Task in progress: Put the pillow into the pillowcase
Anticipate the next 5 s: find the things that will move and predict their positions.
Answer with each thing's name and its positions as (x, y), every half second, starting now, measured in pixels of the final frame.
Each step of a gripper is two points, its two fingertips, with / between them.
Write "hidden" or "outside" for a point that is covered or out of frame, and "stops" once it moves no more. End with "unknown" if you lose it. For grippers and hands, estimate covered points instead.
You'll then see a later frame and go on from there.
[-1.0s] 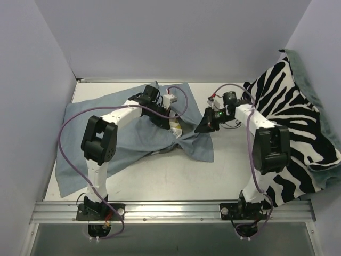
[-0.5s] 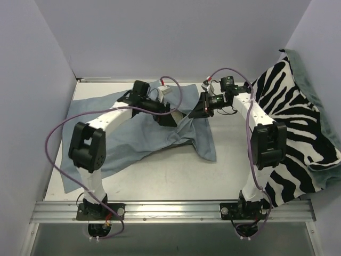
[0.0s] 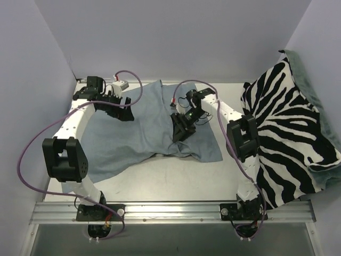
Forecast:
blue and gray pillowcase: (142, 129) (157, 117) (167, 113) (160, 114) (159, 114) (159, 113) (161, 116) (161, 116) (161, 114) (162, 110) (160, 106)
robot's left gripper: (123, 113)/(135, 118) (130, 127)/(137, 133) (118, 113)/(128, 118) (100, 143)/(109, 152) (97, 152)/(100, 156) (92, 125)/(93, 126) (97, 158)/(106, 165) (91, 152)/(103, 160) (92, 150)/(104, 159) (97, 146)/(97, 146) (77, 72)/(77, 72)
robot's right gripper: (174, 140)/(180, 140) (208, 134)/(221, 133) (226, 145)/(241, 142) (217, 148)/(227, 136) (223, 146)/(224, 145) (233, 121)/(234, 120) (230, 139)/(231, 139) (230, 142)/(231, 141) (230, 142)/(231, 141) (230, 137)/(231, 136) (245, 75)/(246, 74)

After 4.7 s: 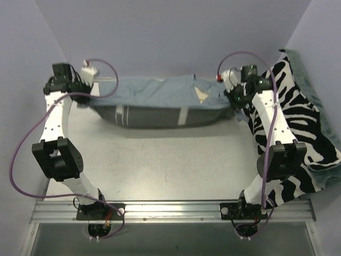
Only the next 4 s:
blue and gray pillowcase: (163, 102) (157, 109) (159, 123) (163, 134) stops
robot's left gripper: (89, 100)/(89, 100) (58, 64)/(58, 64) (60, 65)/(60, 65) (77, 79)/(92, 83) (76, 87)/(93, 90) (94, 118)/(108, 119) (94, 112)/(108, 114) (91, 90)/(105, 92) (113, 92)/(128, 98)
robot's right gripper: (234, 107)/(235, 106) (254, 70)/(256, 69) (248, 74)/(249, 72) (222, 89)/(235, 76) (234, 90)/(250, 79) (222, 108)/(227, 106) (234, 120)/(238, 119) (229, 105)/(247, 102) (212, 107)/(229, 103)

